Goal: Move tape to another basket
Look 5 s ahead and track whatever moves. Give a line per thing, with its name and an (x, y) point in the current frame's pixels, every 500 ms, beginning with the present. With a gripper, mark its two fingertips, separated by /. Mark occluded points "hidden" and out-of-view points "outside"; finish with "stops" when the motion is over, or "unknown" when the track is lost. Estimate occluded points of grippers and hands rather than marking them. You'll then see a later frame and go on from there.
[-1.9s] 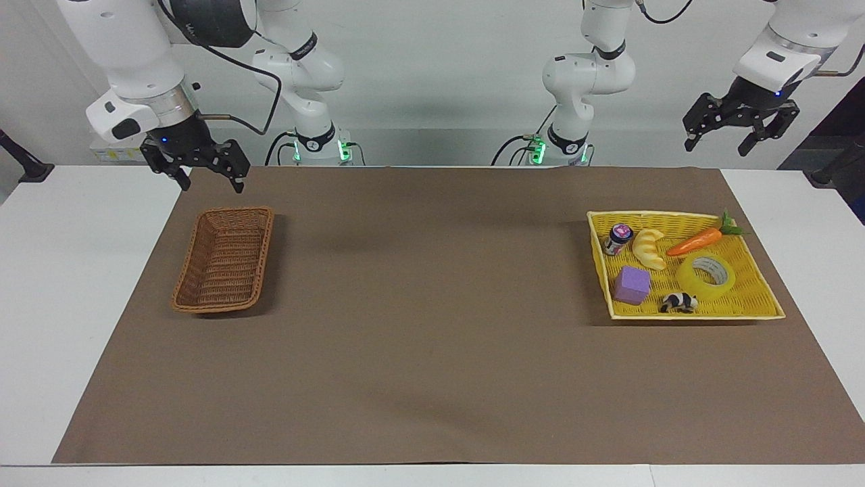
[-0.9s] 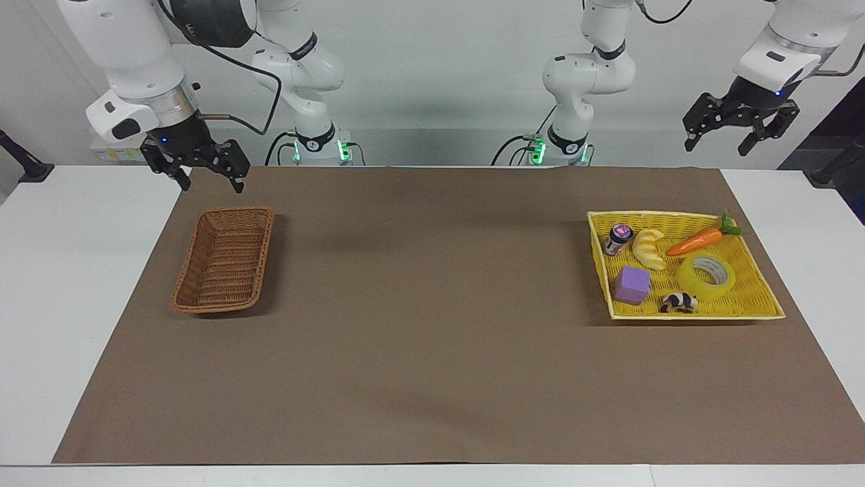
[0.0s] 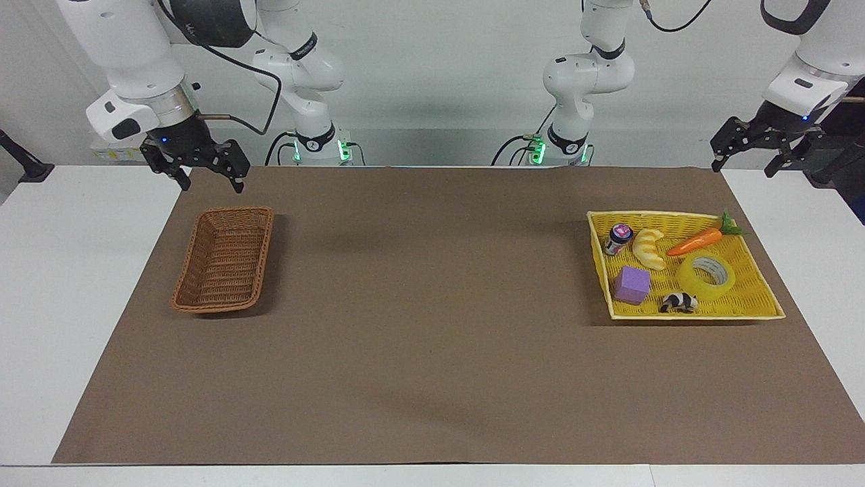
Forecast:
yellow tape roll: (705, 276) (705, 276) (705, 276) (705, 276) (705, 275) (706, 272) (699, 260) (603, 239) (546, 238) (488, 235) (461, 234)
robot's left gripper: (721, 171)/(769, 175) (736, 205)/(782, 211) (726, 248)/(767, 256) (714, 266)/(753, 273) (708, 273)/(740, 279) (722, 278)/(731, 279) (701, 244)/(710, 246) (615, 246)/(624, 248) (539, 245)/(548, 246) (483, 239)/(490, 240) (465, 241)/(473, 242)
robot's right gripper: (189, 187)/(238, 189) (189, 187)/(238, 189) (202, 189)/(249, 188) (238, 206)/(279, 201) (314, 232)/(350, 221) (371, 235)/(403, 221) (411, 231)/(441, 215) (423, 225)/(451, 206) (423, 227)/(450, 209) (428, 232)/(456, 217) (418, 235)/(448, 220)

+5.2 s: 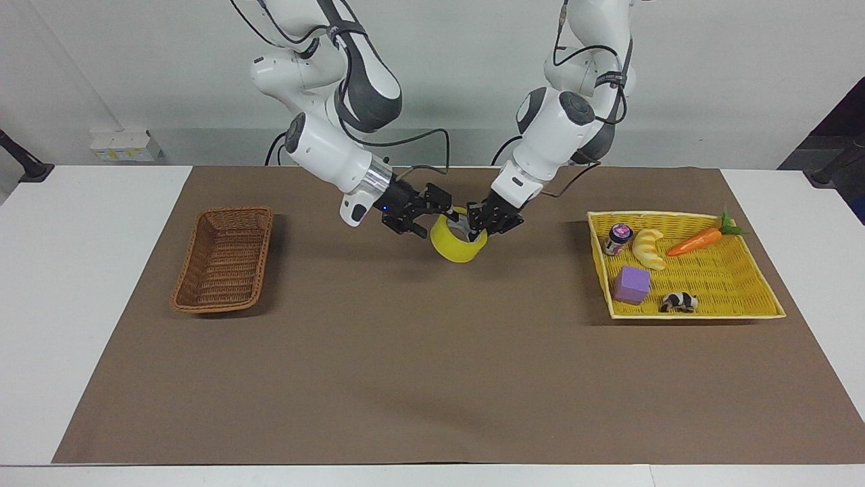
yellow tape roll: (458, 235) (441, 233) (442, 228) (432, 234) (395, 238) (347, 225) (316, 221) (279, 223) (242, 228) (218, 235) (222, 239)
robot's left gripper: (463, 241)/(471, 242) (455, 239)/(463, 241) (453, 233)/(482, 239) (501, 217)/(537, 221) (587, 232)/(629, 234) (677, 198)/(727, 203) (706, 174)/(760, 179) (708, 172)/(761, 176) stops
robot's right gripper: (418, 235)/(447, 220) (431, 234)/(441, 230) (435, 235)/(435, 235) (424, 242)/(424, 242) (387, 245)/(387, 245) (322, 227)/(322, 227) (285, 223)/(285, 223) (234, 225)/(234, 225) (202, 224)/(202, 224) (213, 233)/(213, 233) (203, 233)/(222, 240)

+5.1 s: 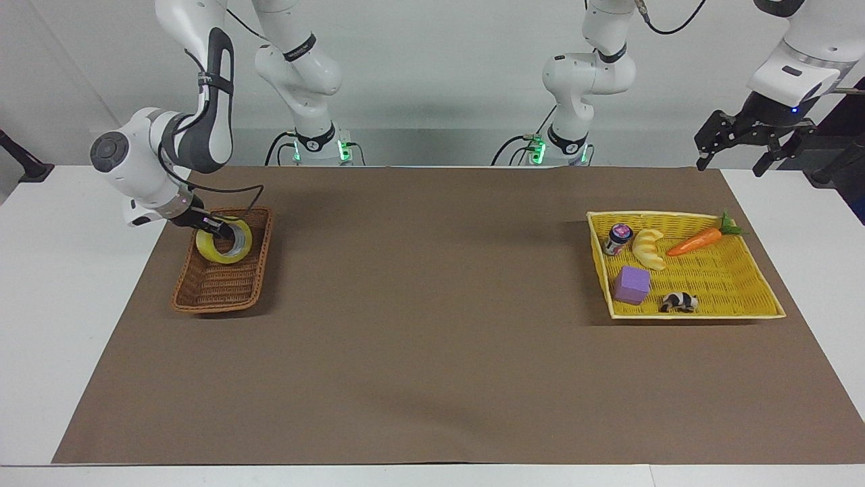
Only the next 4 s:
robot's right gripper: (196, 233)/(221, 241) (183, 233)/(218, 243) (185, 240)/(228, 245) (191, 232)/(236, 236) (189, 227)/(235, 230) (197, 192)/(245, 194) (197, 158)/(246, 161) stops

